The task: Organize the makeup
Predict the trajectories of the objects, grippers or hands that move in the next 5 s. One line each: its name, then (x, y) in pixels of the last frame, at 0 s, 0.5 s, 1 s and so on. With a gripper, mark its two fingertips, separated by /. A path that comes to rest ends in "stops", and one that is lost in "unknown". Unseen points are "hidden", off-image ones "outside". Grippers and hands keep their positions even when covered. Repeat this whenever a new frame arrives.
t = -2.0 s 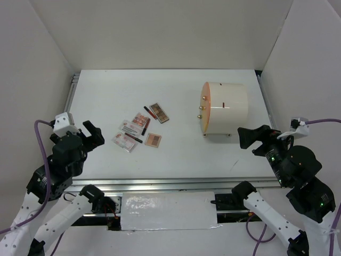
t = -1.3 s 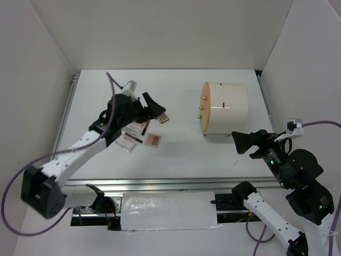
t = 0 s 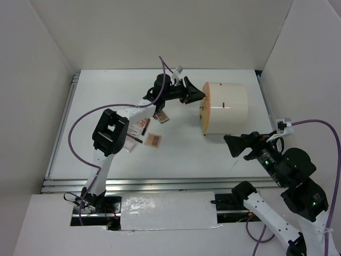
orange drawer: (212, 102) (213, 102) (213, 102) (214, 102) (211, 102) (205, 102) stops
robot's left gripper: (201, 99)/(205, 95) (205, 97)/(206, 95) (204, 102)/(208, 98) (206, 101)/(208, 98) (202, 101)/(204, 98) (194, 101)/(196, 98) (186, 104)/(192, 97) (150, 100)/(163, 90) (134, 112)/(146, 106) (136, 106)/(146, 101) (140, 109)/(147, 105)
robot's right gripper: (224, 133)/(240, 132) (224, 133)/(240, 132) (224, 133)/(240, 132) (224, 133)/(240, 132) (222, 132)/(238, 132) (220, 132)/(236, 131) (217, 131)/(233, 130) stops

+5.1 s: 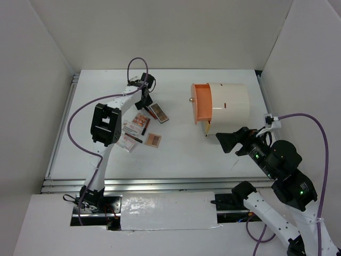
red lip gloss with black cap: (150, 113) (149, 115) (153, 102) (175, 86) (195, 82) (204, 88) (205, 99) (206, 100) (203, 101) (198, 103) (198, 103)
robot's left gripper: (140, 109)/(147, 105) (142, 108)/(144, 107) (144, 93)/(146, 91) (173, 72)/(176, 71) (196, 72)/(199, 71) (202, 73)/(204, 72) (196, 78)/(207, 74) (130, 95)/(146, 85) (137, 121)/(147, 119) (143, 126)/(151, 126) (146, 127)/(150, 126)

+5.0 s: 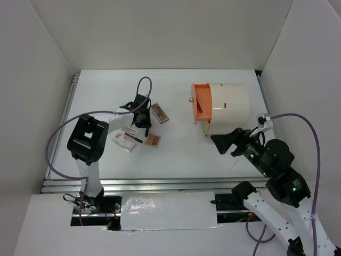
orange-red lip gloss with black cap: (148, 129) (155, 119) (182, 86) (200, 90) (204, 101) stops
robot's left gripper: (146, 127)/(150, 126) (154, 117)/(157, 116) (179, 81)/(181, 80) (201, 85)/(205, 83) (195, 88)/(207, 82) (129, 112)/(143, 100) (134, 131)/(145, 124) (138, 135)/(146, 129) (136, 140)/(143, 134) (136, 141)/(145, 133) (133, 141)/(144, 133)

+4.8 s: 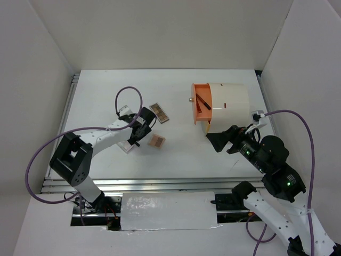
dark red lip gloss with black cap: (133, 139) (133, 139) (133, 139) (133, 138) (139, 128) (190, 82) (205, 90) hidden hidden hidden (208, 97)
clear palette with orange pans: hidden (141, 120) (141, 120) (144, 115) (150, 106) (150, 106) hidden hidden (150, 106) hidden hidden
robot's left gripper: (133, 140)/(144, 131) (134, 142)/(145, 134) (134, 144)/(144, 136) (138, 141)/(139, 140) (139, 129)/(140, 128) (190, 87)/(192, 87) (204, 98)/(206, 97) (197, 94)/(203, 92) (184, 82)/(184, 82) (190, 95)/(190, 95) (198, 94)/(198, 94)
robot's right gripper: (207, 132)/(221, 131) (206, 132)/(221, 131) (206, 132)/(220, 131) (205, 132)/(220, 131) (205, 131)/(220, 130) (212, 124)/(228, 125) (214, 123)/(230, 124) (214, 123)/(230, 124) (217, 117)/(235, 123) stops

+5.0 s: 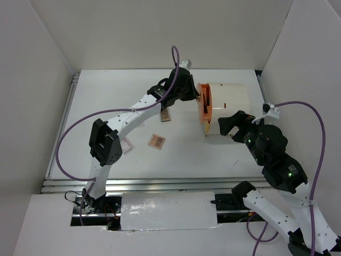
robot's left gripper: (198, 94)/(198, 94) (205, 95)/(205, 95) (204, 94)/(206, 93) (188, 104)/(196, 100) (196, 108)/(202, 103) (199, 109)/(203, 105) (201, 108)/(204, 105) (201, 110)/(204, 107) (201, 110)/(203, 107) (199, 110)/(201, 108) (196, 109)/(198, 106)
robot's right gripper: (219, 117)/(237, 122) (218, 118)/(236, 123) (218, 119)/(236, 124) (217, 120)/(234, 124) (215, 120)/(233, 124) (214, 119)/(232, 123) (213, 120)/(231, 124) (213, 120)/(231, 124) (213, 120)/(230, 124) (210, 119)/(228, 123) (205, 114)/(223, 119)

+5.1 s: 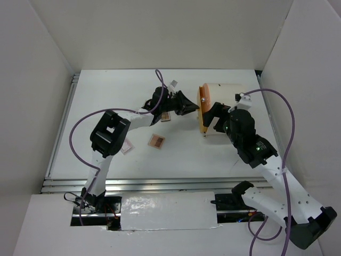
yellow drawer: (209, 109) (208, 109) (207, 109) (207, 109) (201, 108) (198, 108) stops
robot's left gripper: (195, 109)/(198, 106) (194, 109)/(196, 107) (194, 109)/(196, 107) (193, 109)/(195, 106) (186, 107)/(188, 105) (182, 108)/(185, 104) (169, 111)/(178, 103) (150, 105)/(165, 100) (155, 115)/(171, 113) (155, 118)/(168, 116) (152, 119)/(163, 117)
robot's right gripper: (204, 113)/(222, 117) (214, 96)/(231, 103) (207, 98)/(223, 102) (207, 97)/(224, 102) (208, 95)/(225, 102) (209, 95)/(225, 102) (208, 95)/(225, 102) (214, 97)/(231, 103) (218, 100)/(235, 105) (219, 103)/(236, 107) (219, 103)/(236, 107)

